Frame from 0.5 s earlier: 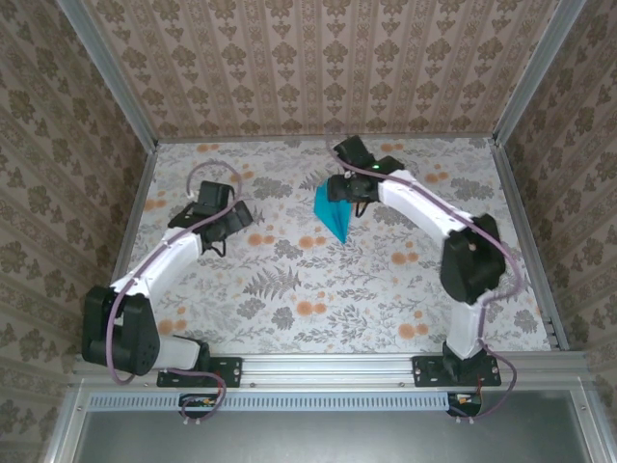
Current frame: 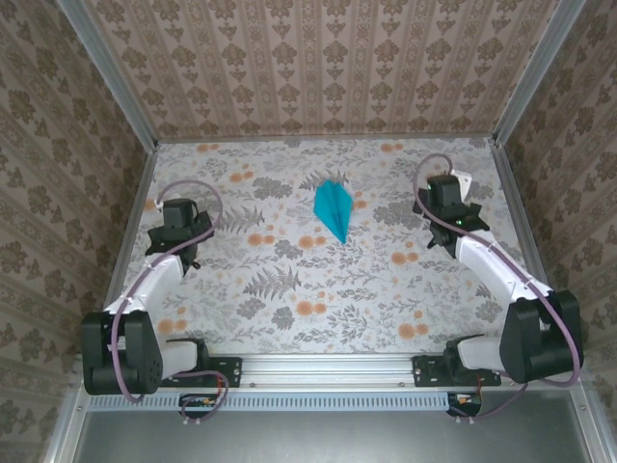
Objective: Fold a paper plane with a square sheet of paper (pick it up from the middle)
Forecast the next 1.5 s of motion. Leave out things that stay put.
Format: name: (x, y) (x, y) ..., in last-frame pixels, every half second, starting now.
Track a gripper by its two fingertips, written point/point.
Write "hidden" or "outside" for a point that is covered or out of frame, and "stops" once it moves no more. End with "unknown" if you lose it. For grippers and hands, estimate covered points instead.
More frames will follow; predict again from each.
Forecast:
robot's left gripper: (163, 232)/(197, 220) (181, 226)/(215, 223) (187, 221)/(220, 220) (188, 218)/(221, 218)
robot's right gripper: (427, 197)/(463, 207) (428, 215)/(462, 221) (415, 214)/(449, 216) (416, 213)/(449, 215)

